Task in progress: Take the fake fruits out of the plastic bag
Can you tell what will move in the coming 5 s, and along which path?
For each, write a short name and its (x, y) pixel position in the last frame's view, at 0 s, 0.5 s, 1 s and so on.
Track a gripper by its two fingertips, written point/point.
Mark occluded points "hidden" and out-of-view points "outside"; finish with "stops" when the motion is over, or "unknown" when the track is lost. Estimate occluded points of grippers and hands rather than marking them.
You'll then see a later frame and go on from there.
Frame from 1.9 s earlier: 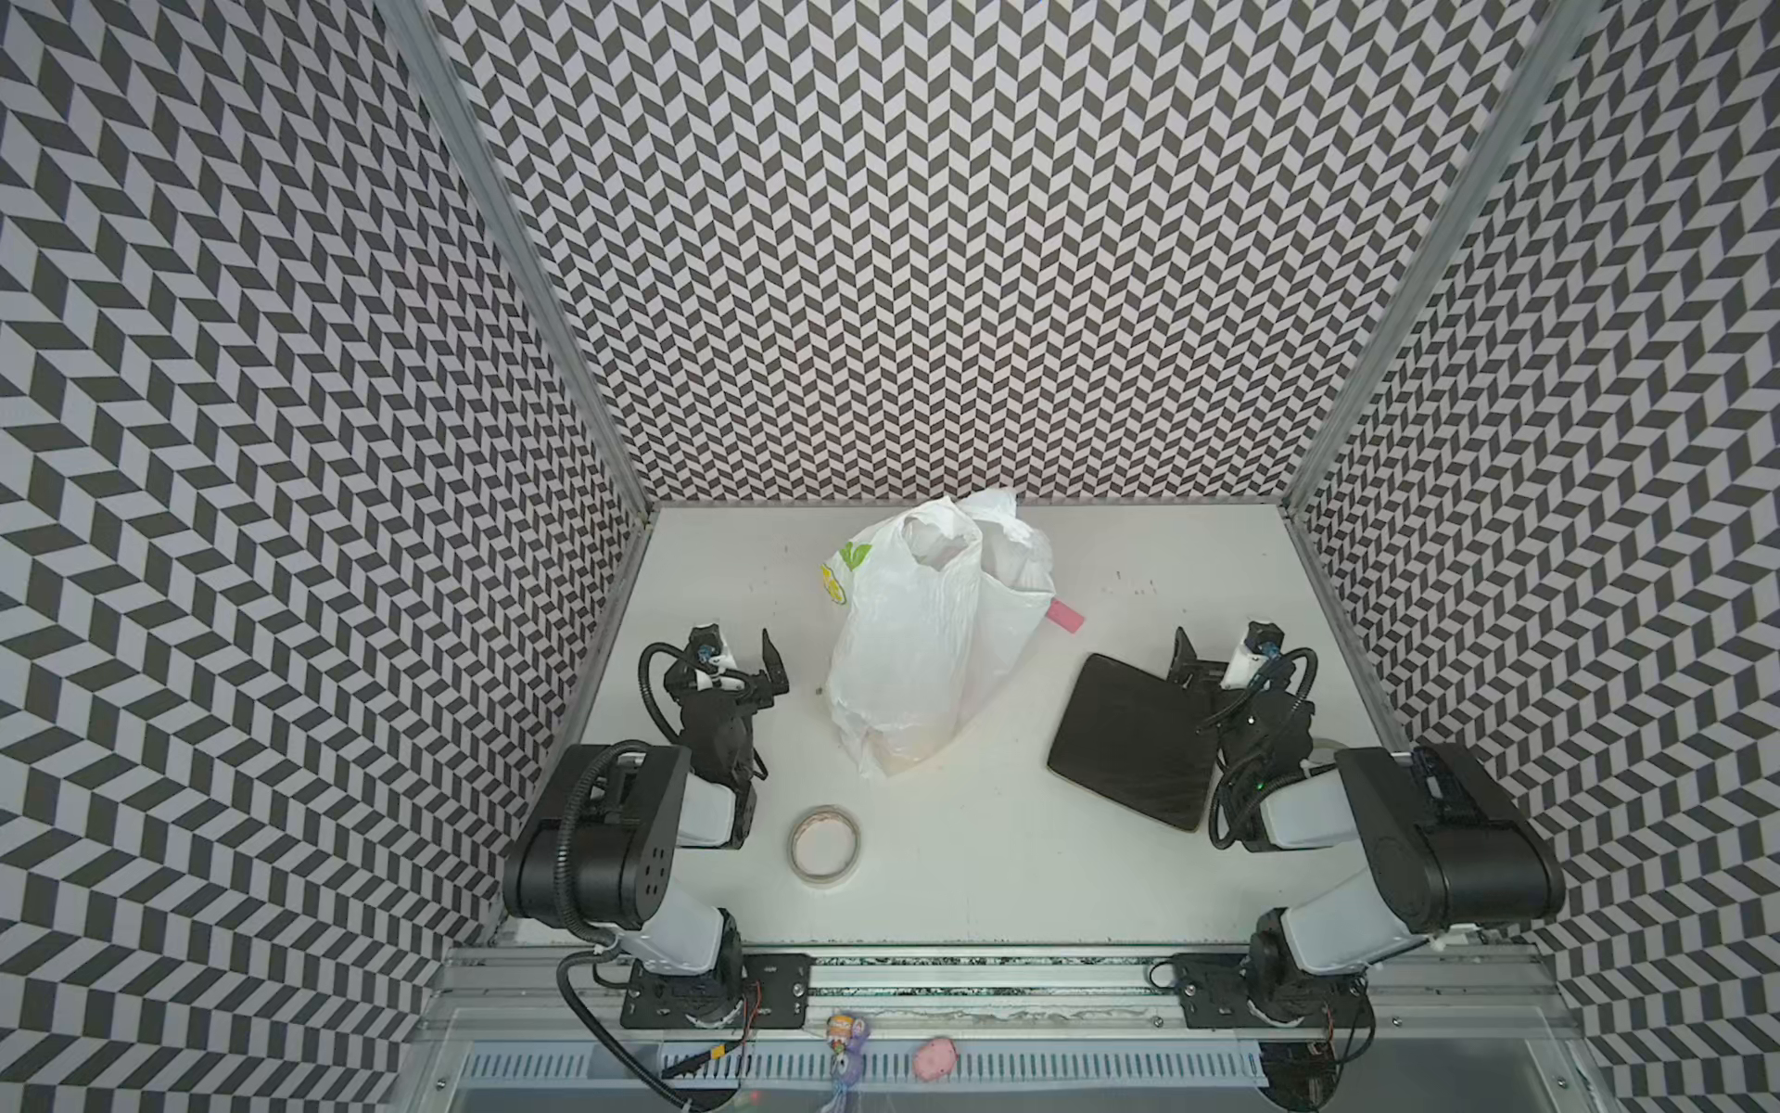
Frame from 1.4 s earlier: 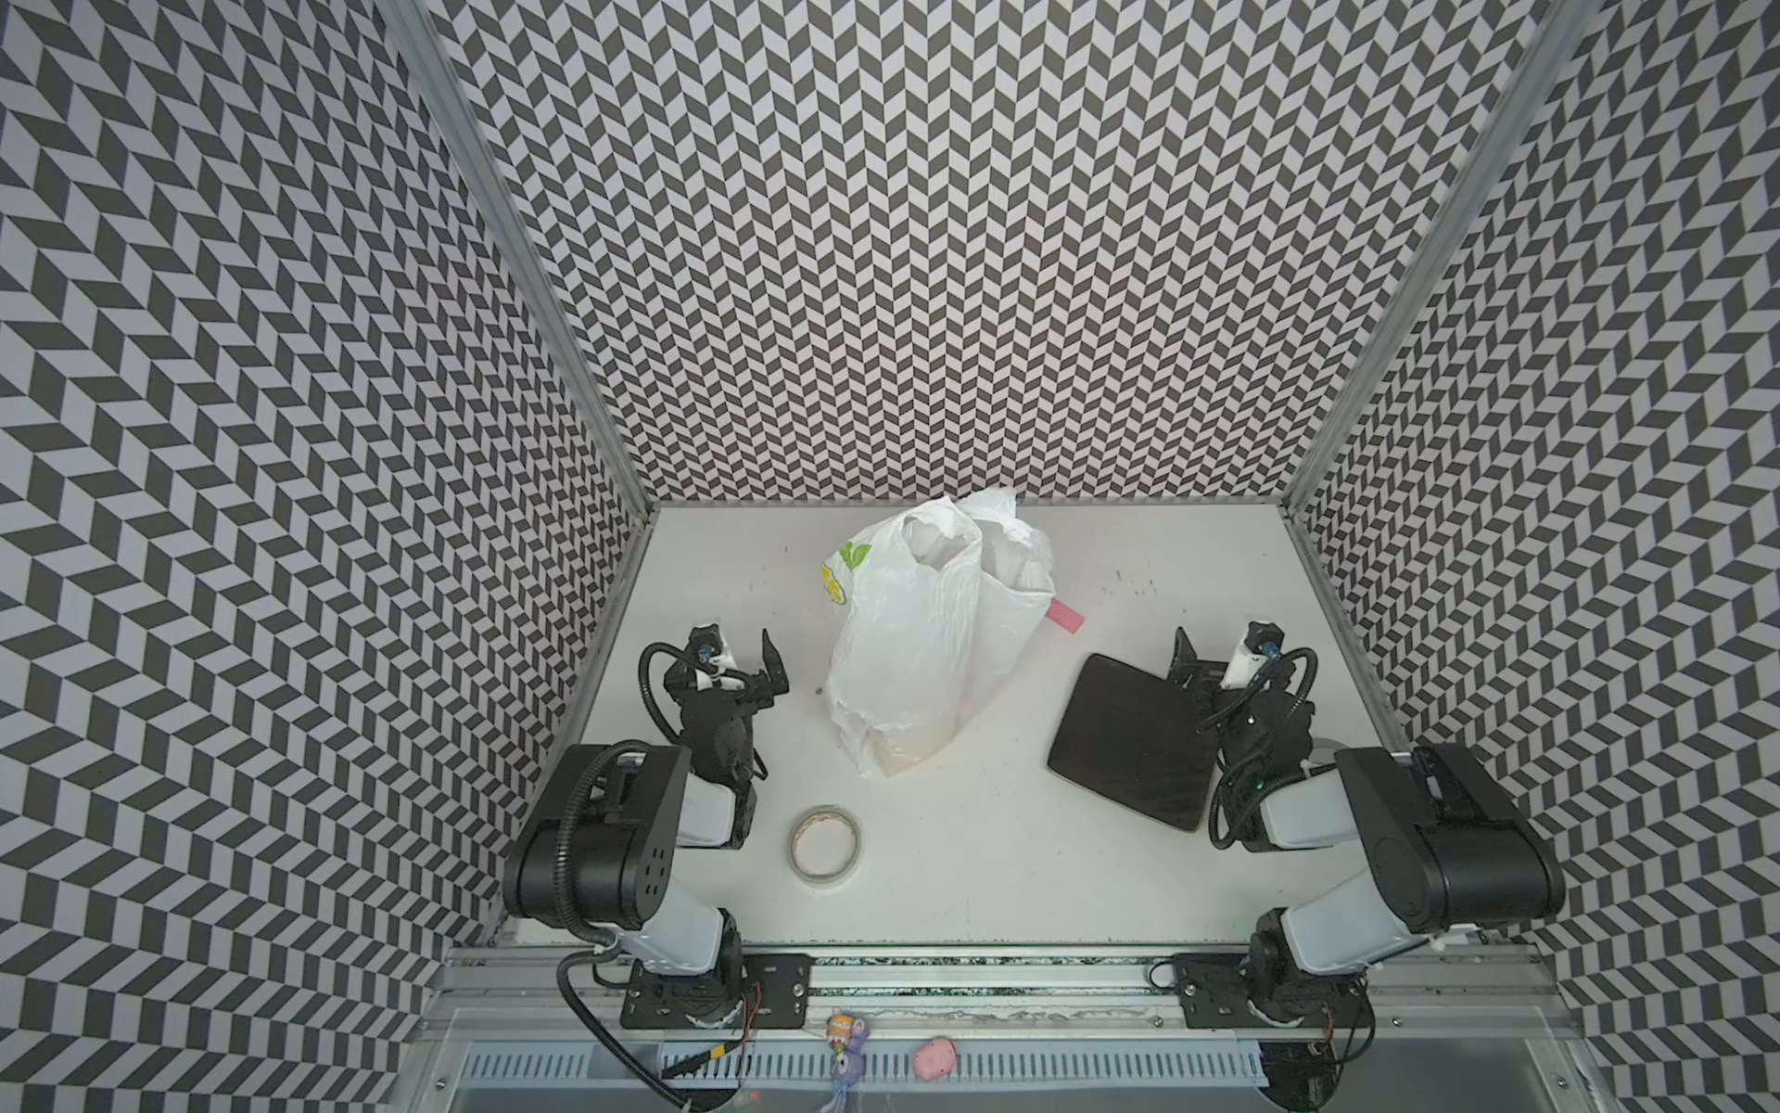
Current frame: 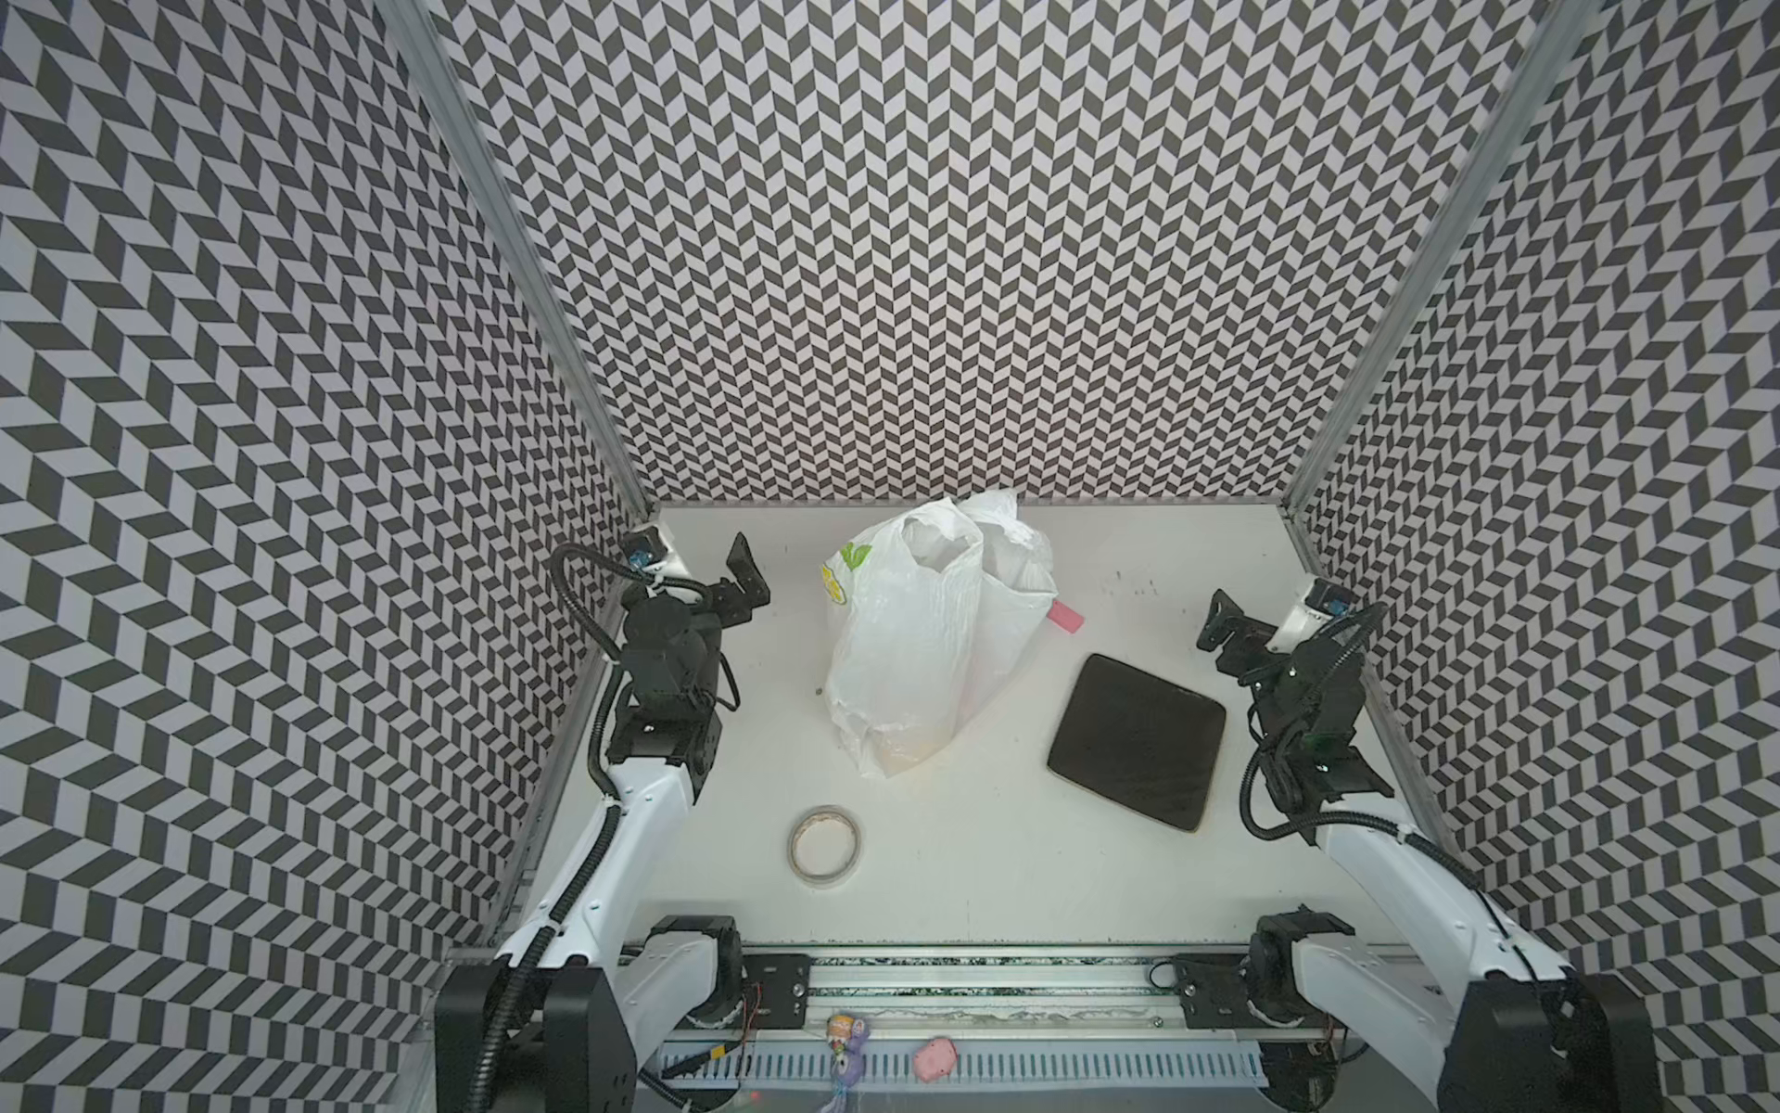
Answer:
robot's left gripper: (669, 559)/(742, 537) (735, 502)/(785, 469) (839, 476)/(893, 442) (867, 539)/(904, 493) (885, 561)/(914, 505) (944, 570)/(963, 511) (946, 543)/(955, 509) (946, 515)/(946, 515) (934, 547)/(934, 546) (927, 547)/(943, 523) (924, 527)/(931, 475)
robot's right gripper: (1217, 593)/(1287, 617) (1212, 564)/(1273, 586) (1189, 564)/(1242, 586) (1190, 557)/(1246, 578) (1192, 565)/(1248, 587) (1203, 557)/(1259, 580) (1206, 560)/(1257, 582) (1112, 554)/(1169, 555) (1044, 528)/(1099, 492) (990, 543)/(1035, 504) (1000, 528)/(1002, 527)

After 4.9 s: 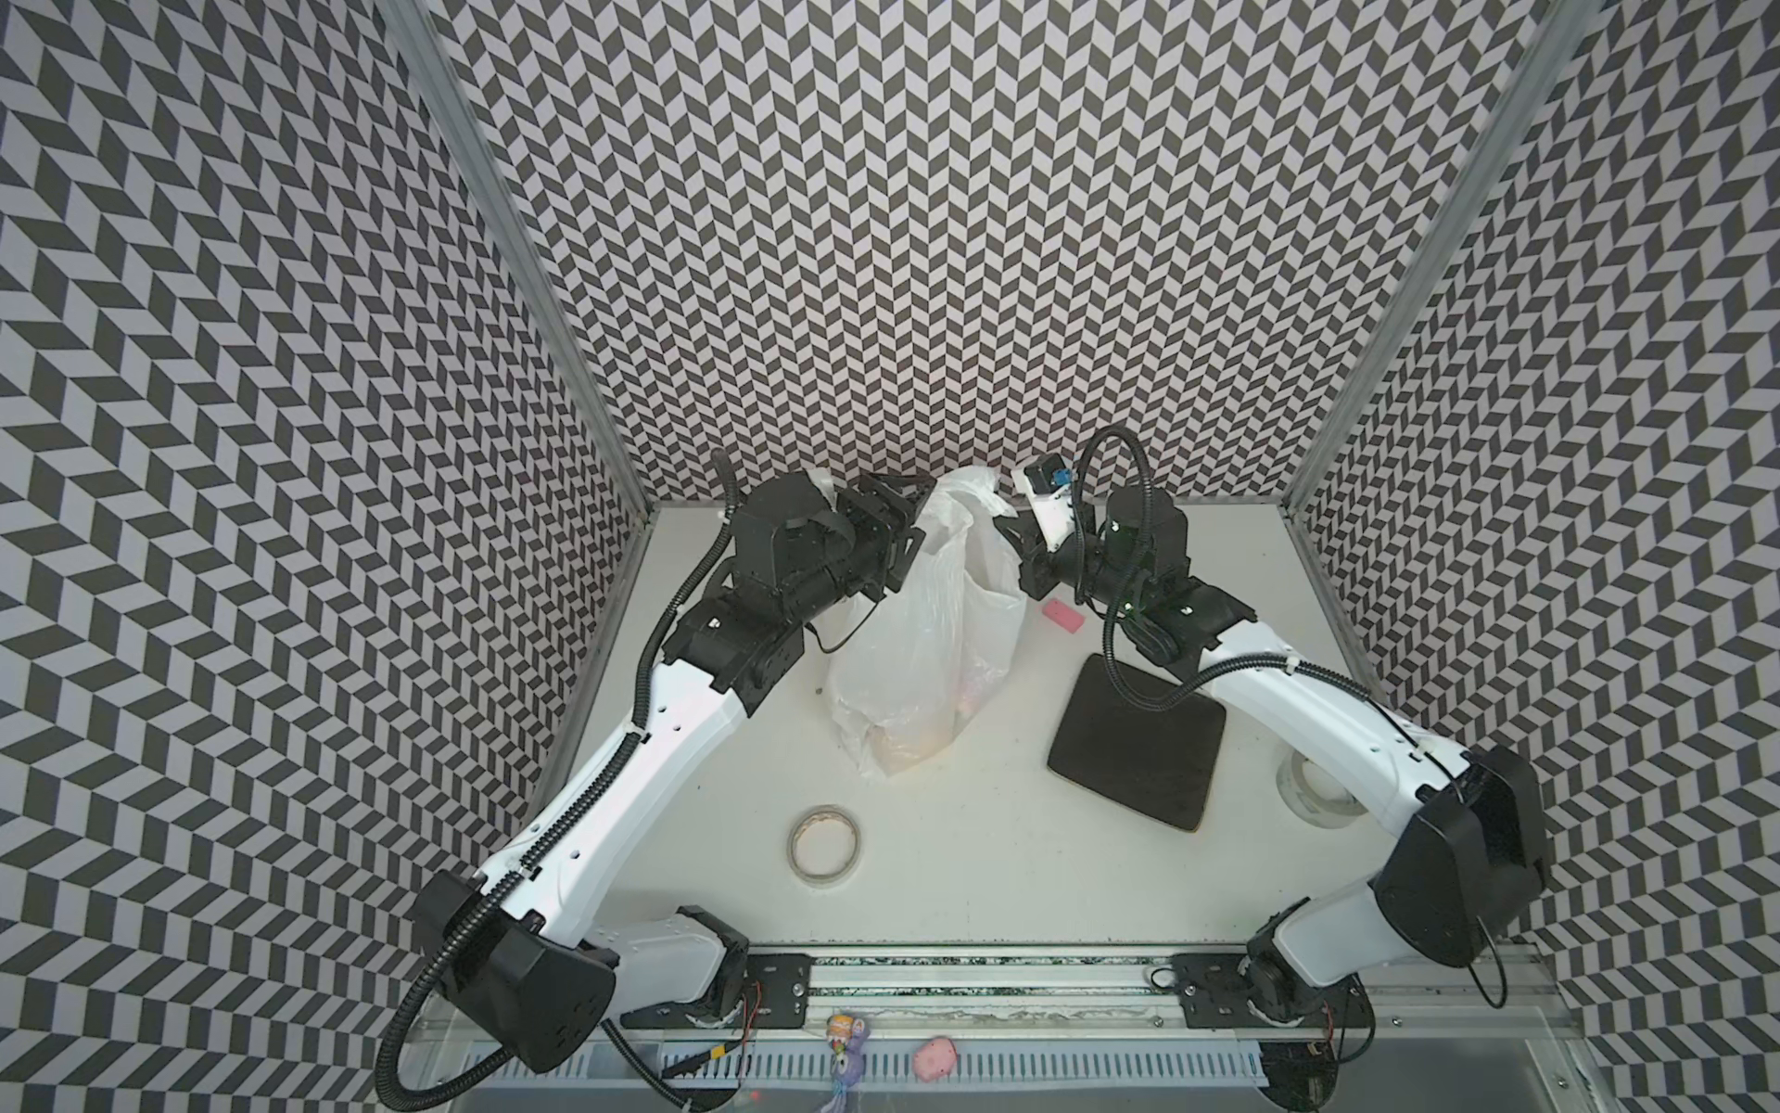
white plastic bag with lemon print: (923, 620) (932, 632) (934, 643) (928, 598) (921, 553) (920, 530) (947, 593) (968, 608) (976, 607) (968, 607) (961, 607)
robot's left gripper: (924, 529)/(933, 480) (934, 565)/(940, 511) (935, 565)/(937, 515) (925, 553)/(925, 552) (856, 447)/(856, 446) (903, 560)/(903, 560) (921, 707)/(921, 707) (941, 715)/(941, 715) (955, 684)/(955, 684) (947, 702)/(957, 696) (894, 664)/(932, 645)
robot's right gripper: (995, 520)/(996, 518) (1008, 543)/(1010, 541) (1001, 584)/(1002, 582) (1004, 572)/(1005, 571) (976, 423)/(978, 423) (1002, 488)/(1004, 488) (1065, 560)/(1067, 561) (1089, 573)/(1132, 576) (999, 667)/(1024, 664) (944, 610)/(975, 618) (936, 604)/(969, 618)

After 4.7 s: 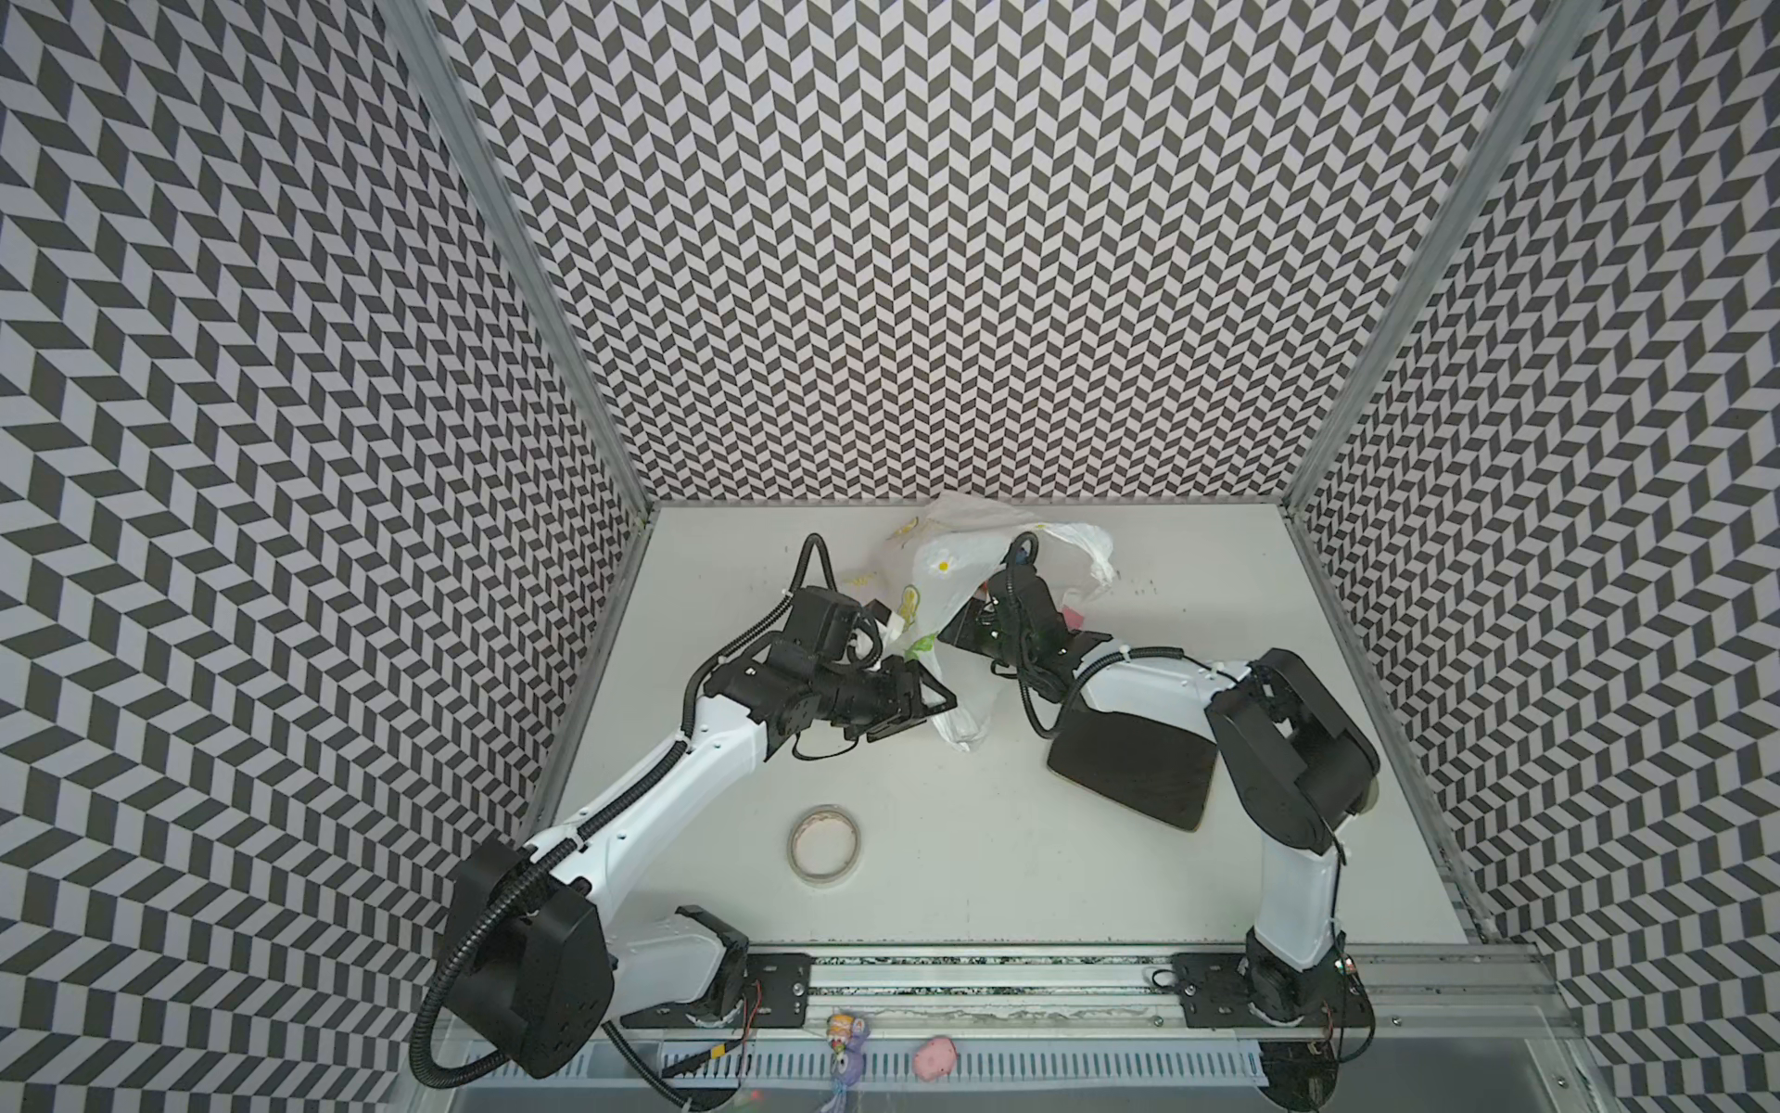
white plastic bag with lemon print: (962, 607) (960, 608) (958, 609) (978, 610) (1009, 613) (965, 626) stops
yellow lemon with leafy stem: hidden hidden hidden hidden hidden (1001, 649) (1004, 651) hidden hidden (1004, 651) (1043, 659)
robot's left gripper: (929, 716)/(957, 702) (813, 608)/(848, 578) (809, 637)/(833, 587) (853, 590)/(854, 588) (937, 586)/(938, 586) (859, 639)/(860, 638) stops
robot's right gripper: (934, 605)/(968, 617) (944, 597)/(977, 613) (945, 592)/(978, 610) (946, 578)/(981, 598) (967, 603)/(1008, 619) (977, 605)/(1020, 614) (978, 609)/(1015, 616) (970, 613)/(1008, 627) (973, 615)/(1000, 625) (983, 624)/(1010, 632) (1020, 632)/(1050, 637)

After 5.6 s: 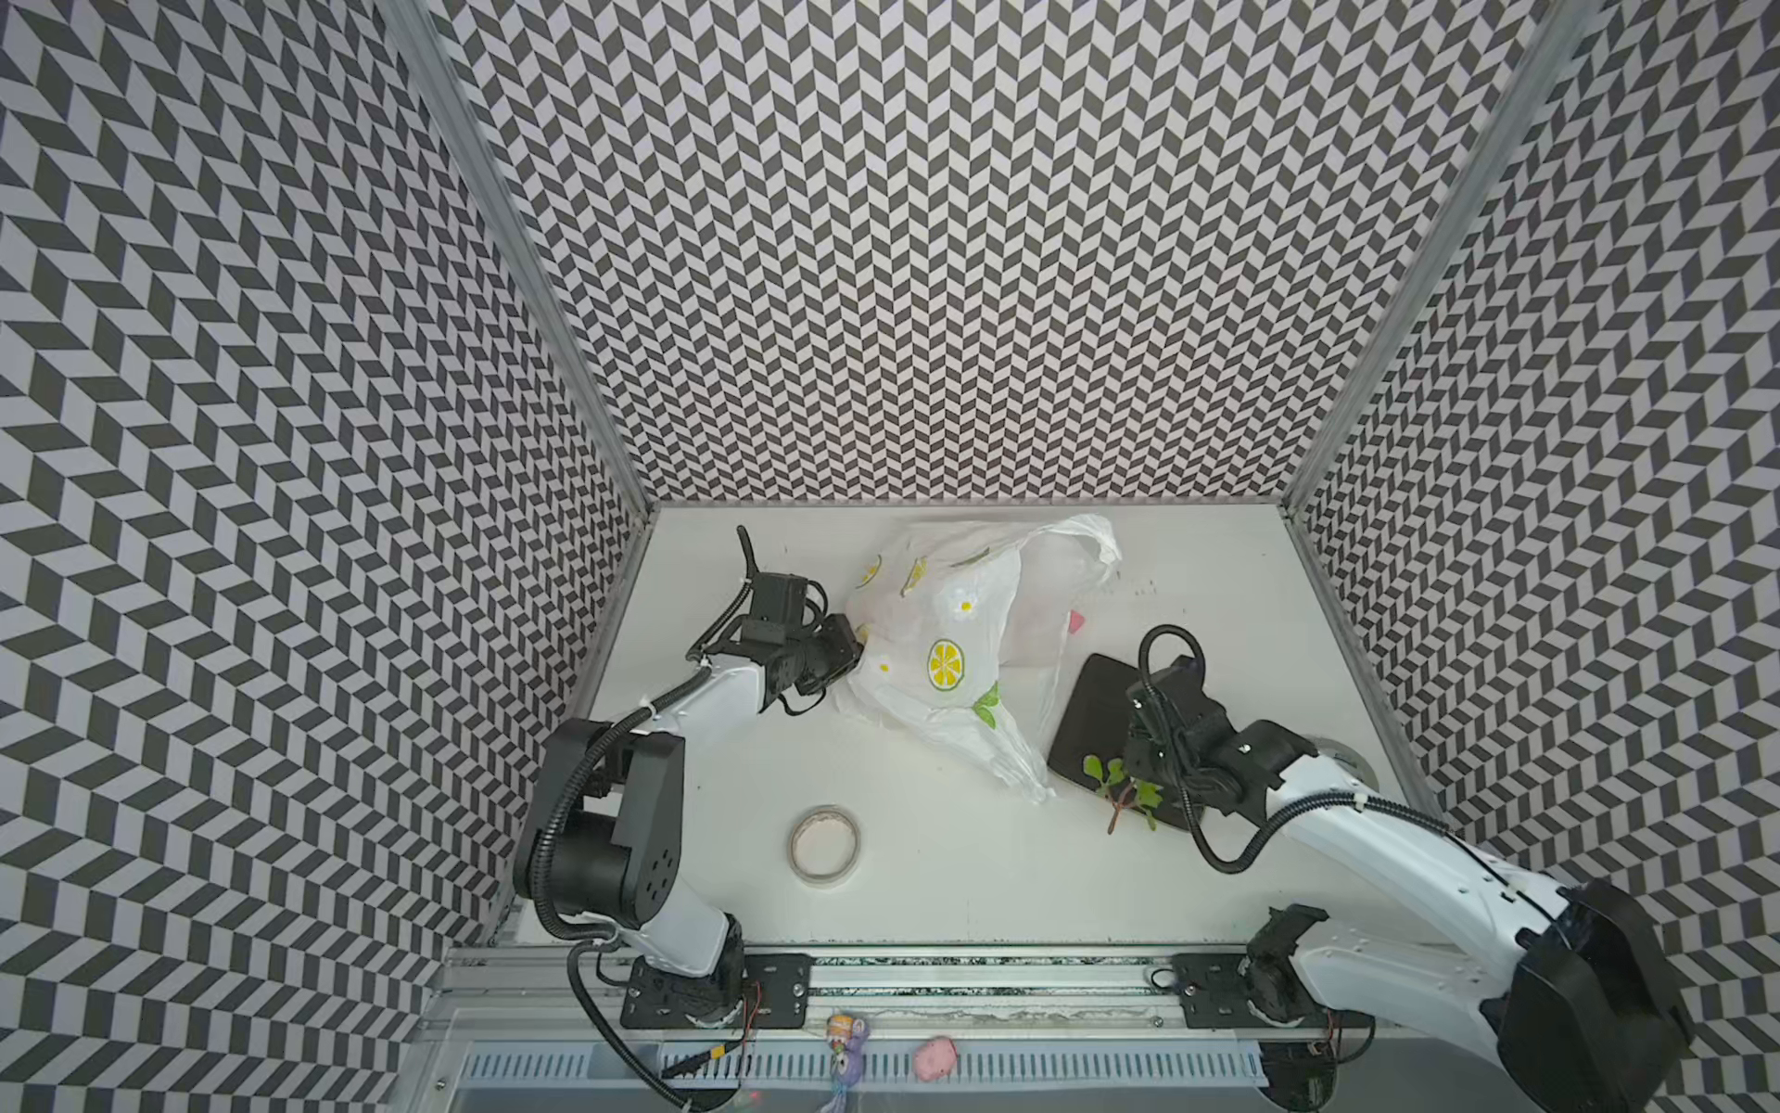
robot's left gripper: (864, 651)/(865, 650) (864, 651)/(865, 650) (864, 645)/(865, 645) (865, 646)/(865, 646) (865, 647)/(866, 647) (866, 644)/(866, 644) (864, 639)/(864, 639) (859, 633)/(865, 629) (825, 627)/(856, 603) (783, 653)/(821, 605) (835, 668)/(859, 636)
robot's right gripper: (1130, 744)/(1164, 754) (1144, 749)/(1177, 761) (1132, 746)/(1189, 769) (1142, 706)/(1211, 737) (1103, 684)/(1147, 683) (1025, 684)/(1059, 664) (1005, 684)/(1031, 664) (1007, 703)/(1032, 682) (958, 675)/(988, 653) stops

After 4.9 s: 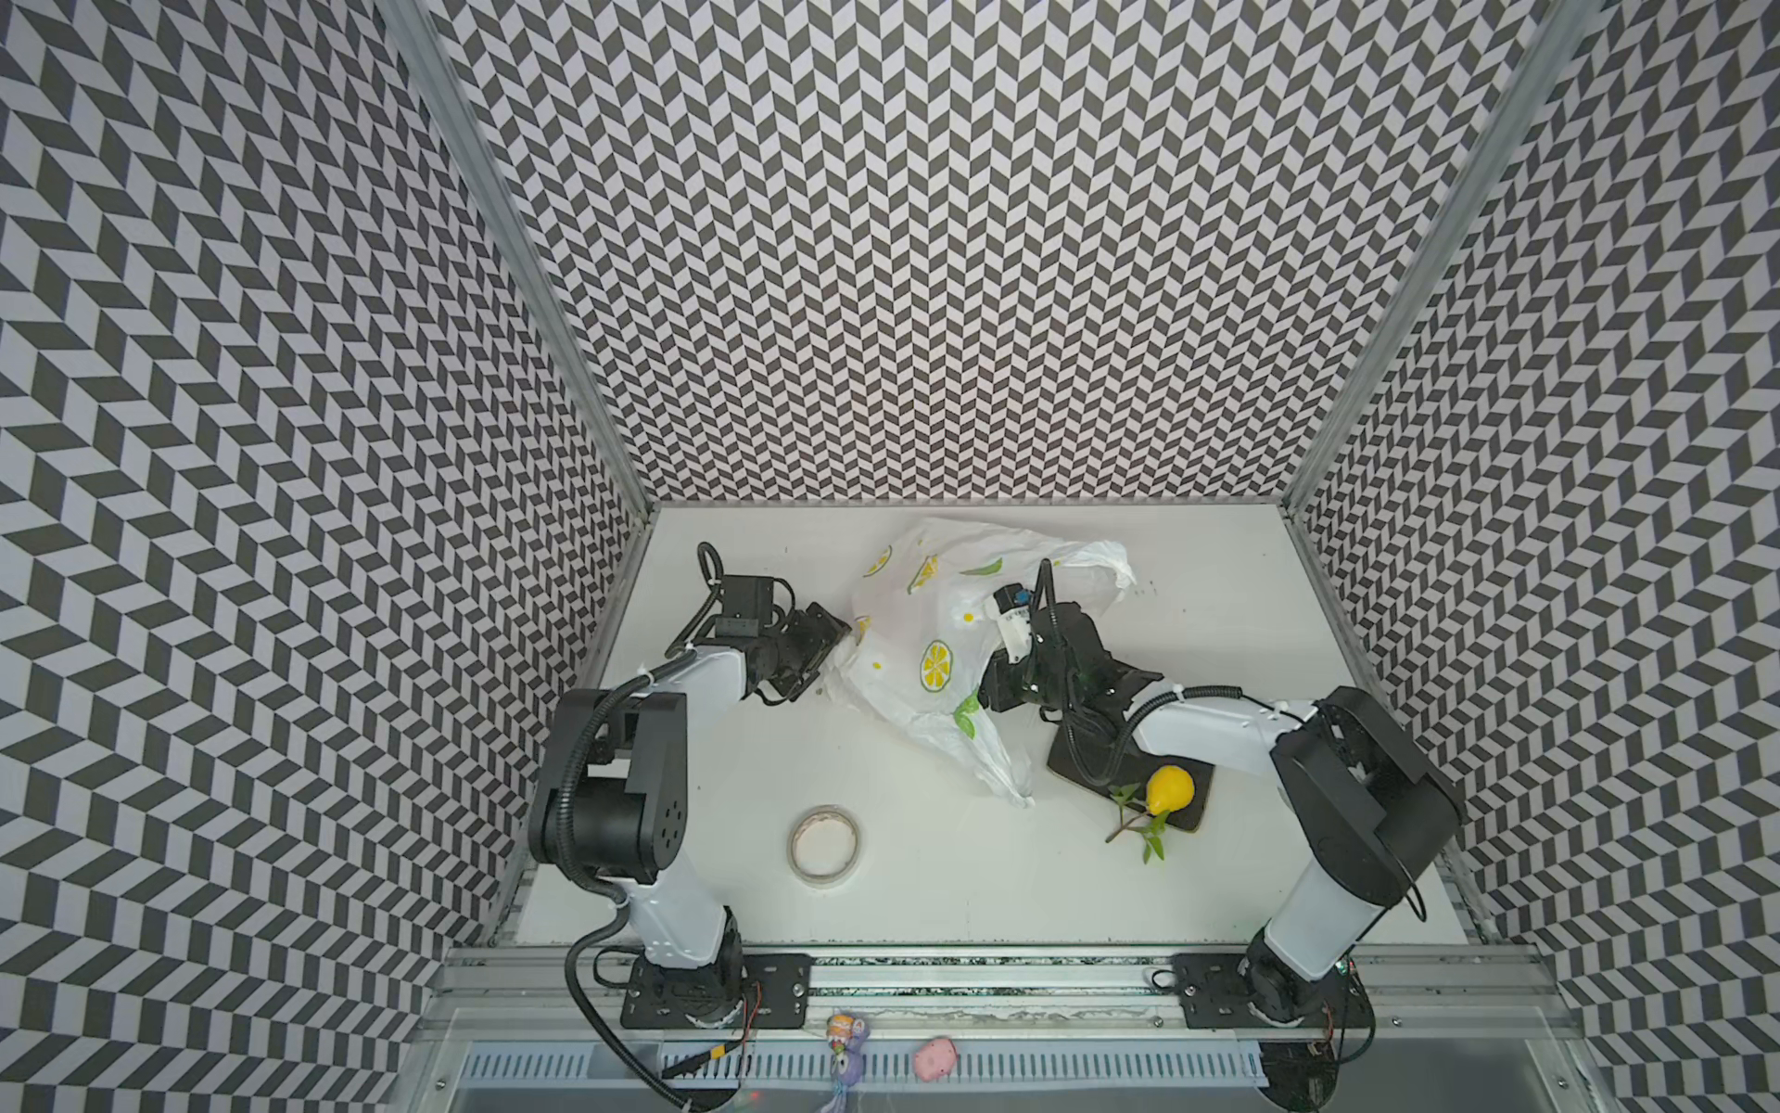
white plastic bag with lemon print: (965, 637) (982, 632) (1004, 643) (985, 643) (985, 643) (985, 643) (985, 643) (985, 643) (985, 643) (982, 642) (970, 642)
robot's left gripper: (821, 669)/(851, 628) (871, 620)/(872, 619) (917, 584)/(918, 584) (839, 631)/(872, 609) (886, 603)/(934, 589) (964, 667)/(1023, 663) (967, 678)/(1024, 674) (930, 671)/(997, 708) (957, 667)/(981, 719) (973, 683)/(984, 727) (959, 702)/(959, 703)
robot's right gripper: (948, 673)/(984, 662) (944, 673)/(979, 668) (957, 669)/(1005, 669) (959, 661)/(1013, 658) (968, 667)/(1020, 662) (992, 675)/(1036, 677) (967, 666)/(1002, 671) (956, 660)/(987, 667) (956, 660)/(988, 668) (959, 661)/(992, 668) (965, 653)/(1001, 661)

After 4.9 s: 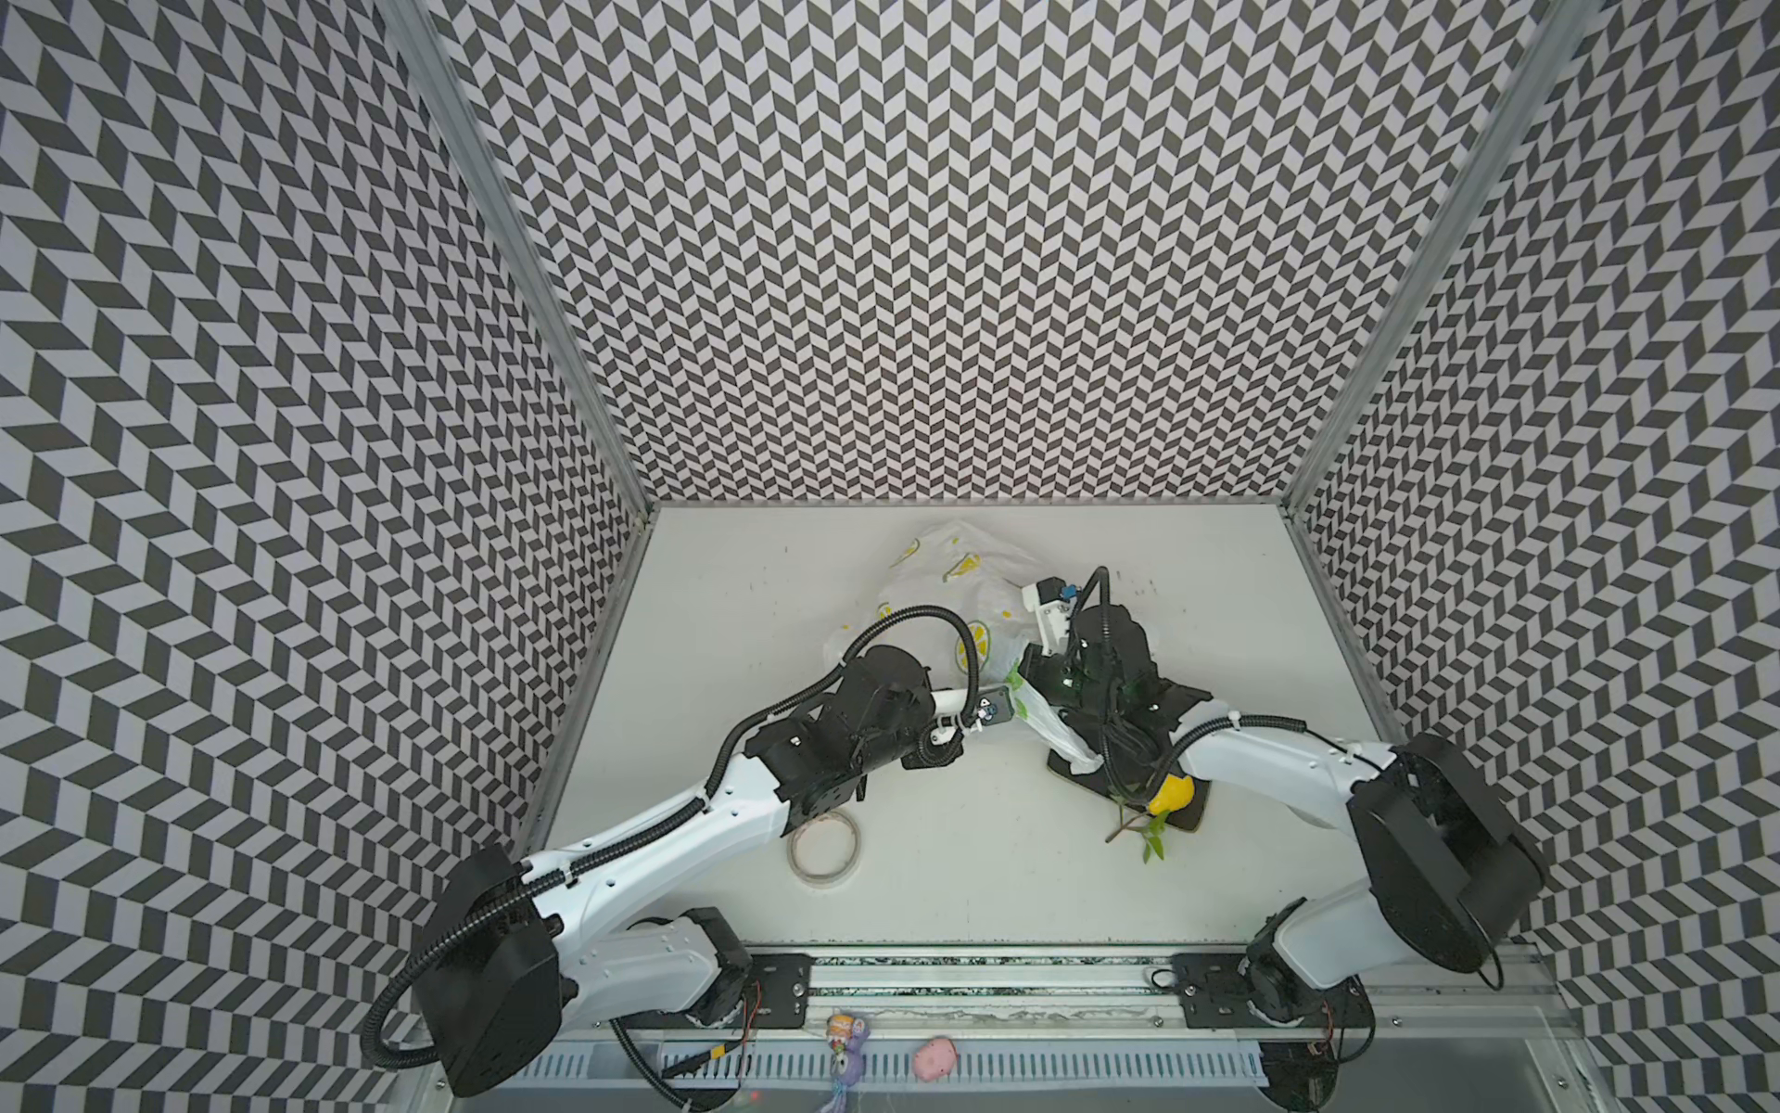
white plastic bag with lemon print: (976, 640) (955, 647) (943, 655) (940, 657) (943, 660) (950, 662) (957, 662) (957, 662) (957, 662) (945, 662) (933, 661)
pink-red fruit with green cap: hidden hidden (979, 676) (979, 676) (1001, 671) (1034, 684) (1104, 734) (1099, 747) stops
robot's left gripper: (971, 697)/(971, 698) (922, 738)/(922, 739) (919, 754)/(919, 755) stops
robot's right gripper: (960, 656)/(993, 664) (987, 661)/(1031, 672) (986, 647)/(1029, 655) (981, 654)/(1025, 657) (991, 658)/(1019, 659) (1014, 684)/(1041, 682) (1097, 736)/(1128, 740) (1082, 731)/(1113, 740) (1072, 721)/(1124, 732) (995, 679)/(1033, 654) (970, 676)/(1000, 639)

